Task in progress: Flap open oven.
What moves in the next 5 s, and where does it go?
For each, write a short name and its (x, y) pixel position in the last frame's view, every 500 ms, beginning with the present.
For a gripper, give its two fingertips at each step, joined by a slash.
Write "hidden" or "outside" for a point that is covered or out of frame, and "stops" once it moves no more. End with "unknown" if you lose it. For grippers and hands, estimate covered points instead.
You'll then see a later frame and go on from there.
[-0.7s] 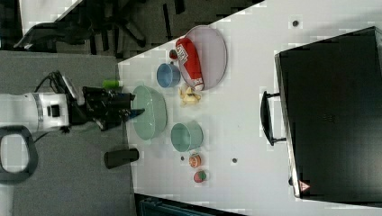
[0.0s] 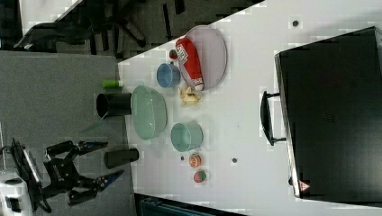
oven door with black handle: (280, 118) (280, 118) (280, 118) (280, 118) (280, 118) (280, 118) (279, 118) (279, 118) (277, 117) (272, 117) (271, 116)
black robot gripper: (108, 144)/(124, 171) (132, 143)/(143, 162) (155, 142)/(162, 152) (188, 138)/(190, 143) (232, 130)/(230, 135) (268, 123)/(263, 127) (272, 123)/(267, 125) (276, 122)/(270, 124) (275, 121)/(269, 122) (262, 119)/(259, 121) (257, 121)/(254, 122)

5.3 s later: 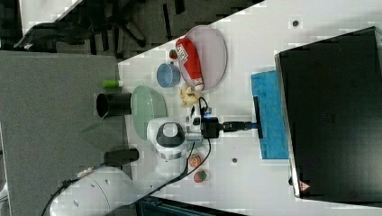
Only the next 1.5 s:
black robot gripper: (260, 125)/(257, 126) (227, 122)/(227, 124) (194, 119)/(196, 123) (165, 117)/(169, 122)

